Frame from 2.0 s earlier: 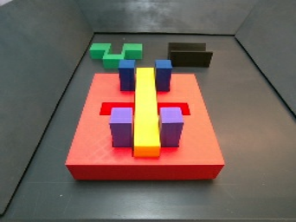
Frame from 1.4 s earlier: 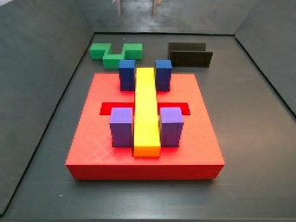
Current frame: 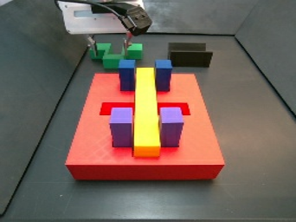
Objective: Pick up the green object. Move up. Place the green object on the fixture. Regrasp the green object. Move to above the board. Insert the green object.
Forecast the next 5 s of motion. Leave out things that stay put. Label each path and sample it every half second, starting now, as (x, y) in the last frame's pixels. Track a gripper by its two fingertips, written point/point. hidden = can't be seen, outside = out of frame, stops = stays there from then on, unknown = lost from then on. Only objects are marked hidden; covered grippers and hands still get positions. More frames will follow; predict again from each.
green bridge-shaped block: (115, 55) (115, 55) (115, 55) (115, 55) (115, 55) (115, 55) (115, 56) (114, 55) (115, 54) (114, 42) (120, 34)
gripper: (125, 54)/(97, 56) (125, 59)/(97, 60) (128, 62)/(101, 63) (128, 63)/(101, 64) (127, 65)/(100, 65) (127, 65)/(100, 65) (120, 65)/(108, 66) (120, 65)/(108, 65) (120, 64)/(108, 64) (120, 51)/(107, 51) (127, 44)/(113, 44)

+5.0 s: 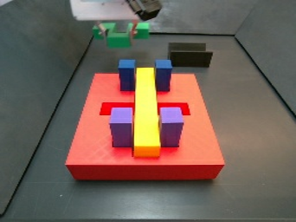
green bridge-shaped block: (120, 34) (138, 26) (153, 20) (167, 16) (179, 12) (190, 14) (196, 24) (198, 36) (198, 39) (196, 41) (194, 44)
gripper: (127, 44)/(113, 44) (145, 31)/(132, 31) (162, 31)/(148, 31) (176, 29)/(162, 30) (188, 18)/(172, 18) (201, 16)/(185, 16) (208, 26)/(193, 27) (211, 38)/(197, 38) (210, 36)/(197, 37) (206, 40)/(192, 41) (203, 43)/(190, 44)

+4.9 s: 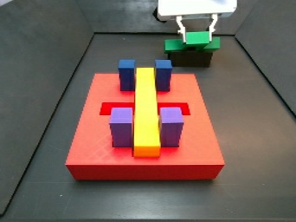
gripper: (203, 42)/(190, 43) (208, 45)/(183, 47) (215, 30)/(184, 32) (220, 27)/(189, 29) (219, 27)/(187, 28) (214, 26)/(183, 27) (209, 23)/(178, 25) (214, 19)/(181, 22) (215, 25)/(182, 26) (212, 35)/(182, 36) (210, 40)/(181, 41)

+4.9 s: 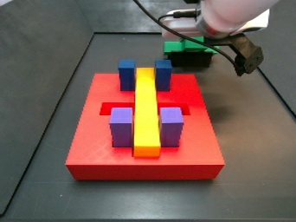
green bridge-shaped block: (193, 46) (193, 46) (193, 46) (192, 46) (191, 39) (194, 19) (197, 0) hidden hidden hidden (144, 0)
gripper: (211, 38)/(181, 40) (208, 45)/(179, 46) (200, 46)/(187, 47) (199, 46)/(186, 47) (198, 46)/(185, 46) (199, 42)/(186, 43) outside outside outside outside outside

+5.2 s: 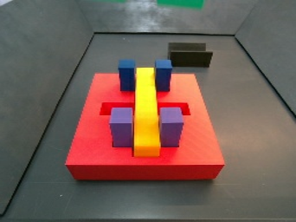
green bridge-shaped block: (144, 0) (153, 5) (166, 28) (169, 47) (164, 63) (153, 67) (148, 74) (144, 75) (142, 80) (146, 86) (146, 88)
gripper: outside outside (181, 3)/(151, 5) (182, 29)/(155, 31) (175, 47)/(149, 49) (163, 53)/(138, 55) (158, 60)/(133, 62) (153, 62)/(128, 64) (151, 63)/(126, 66) (156, 74)/(132, 77) (155, 74)/(132, 77)

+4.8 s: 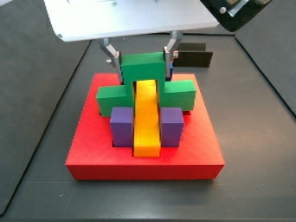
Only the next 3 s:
green bridge-shaped block: (146, 88) (146, 87) (146, 88) (146, 91) (144, 92) (144, 97) (145, 102)
gripper: (156, 74)/(132, 77) (156, 74)/(133, 76) (156, 74)/(133, 76) (156, 79)/(134, 81) (152, 82)/(130, 83) (153, 84)/(130, 85) (157, 99)/(136, 99)

